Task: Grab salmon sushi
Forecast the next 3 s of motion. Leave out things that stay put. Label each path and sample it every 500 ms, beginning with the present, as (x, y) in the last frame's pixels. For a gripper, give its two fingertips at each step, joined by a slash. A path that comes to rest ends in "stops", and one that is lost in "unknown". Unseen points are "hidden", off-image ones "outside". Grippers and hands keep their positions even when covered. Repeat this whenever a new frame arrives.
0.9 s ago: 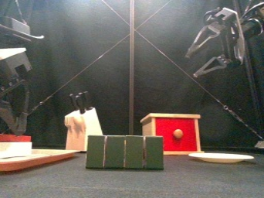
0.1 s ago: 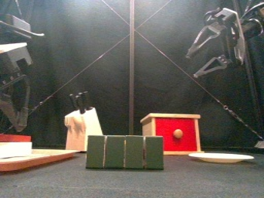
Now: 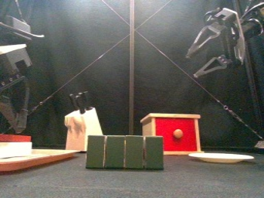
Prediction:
salmon sushi block, orange-red on white: (14, 146) (14, 146) (14, 146) (15, 142) (16, 139) (18, 138) (20, 137)
left gripper: (21, 132)/(17, 133) (14, 147)/(14, 144) (8, 155)/(12, 150) (9, 151)/(13, 146) (9, 147)/(14, 143) (13, 145)/(17, 142) (16, 144)/(19, 141)

